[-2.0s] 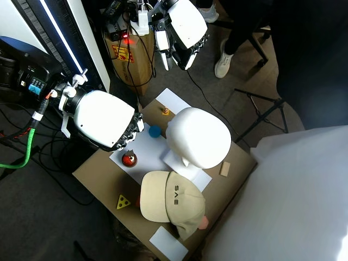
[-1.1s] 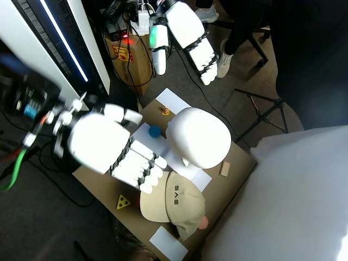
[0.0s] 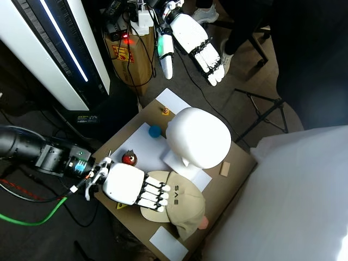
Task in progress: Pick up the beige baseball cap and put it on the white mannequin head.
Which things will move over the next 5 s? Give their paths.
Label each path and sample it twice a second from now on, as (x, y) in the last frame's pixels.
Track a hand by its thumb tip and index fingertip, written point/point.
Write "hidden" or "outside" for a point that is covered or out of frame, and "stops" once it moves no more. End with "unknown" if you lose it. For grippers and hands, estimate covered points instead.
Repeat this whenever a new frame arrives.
beige baseball cap: (173, 202) (173, 202) (173, 202) (173, 202) (174, 202) (175, 202) (178, 208) (181, 214) (202, 228) (243, 191) (241, 147)
left robot hand: (148, 189)/(169, 189) (150, 194)/(170, 195) (151, 196)/(171, 197) (156, 194)/(178, 194) (158, 195)/(178, 197) (163, 195)/(179, 196) (173, 201)/(190, 202) (184, 207)/(202, 210) (208, 211)/(225, 200) (227, 164)/(244, 134) (210, 115)/(225, 91)
right robot hand: (169, 78)/(214, 85) (166, 77)/(210, 85) (167, 78)/(211, 86) (165, 79)/(207, 88) (163, 79)/(205, 89) (163, 78)/(205, 88) (165, 78)/(207, 87) (167, 77)/(209, 86) (169, 76)/(211, 84) (171, 75)/(212, 83) (174, 74)/(216, 82)

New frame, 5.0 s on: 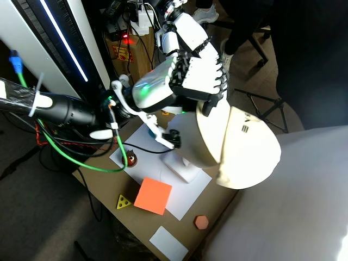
beige baseball cap: (240, 142) (217, 136) (206, 133) (196, 133) (192, 132) (191, 133) stops
left robot hand: (208, 110)/(223, 87) (181, 108)/(197, 86) (168, 113)/(184, 91) (157, 119)/(175, 96) (155, 119)/(171, 99) (153, 122)/(166, 110) (152, 126)/(162, 120) (149, 126)/(159, 125) (146, 123)/(159, 119) (152, 121)/(173, 128) (142, 120)/(154, 129)
right robot hand: (175, 73)/(216, 82) (176, 73)/(216, 81) (176, 74)/(216, 81) (176, 74)/(216, 80) (173, 74)/(213, 81) (165, 75)/(206, 84) (157, 76)/(199, 87) (154, 77)/(196, 89) (156, 77)/(200, 88) (160, 73)/(209, 82) (152, 66)/(182, 71)

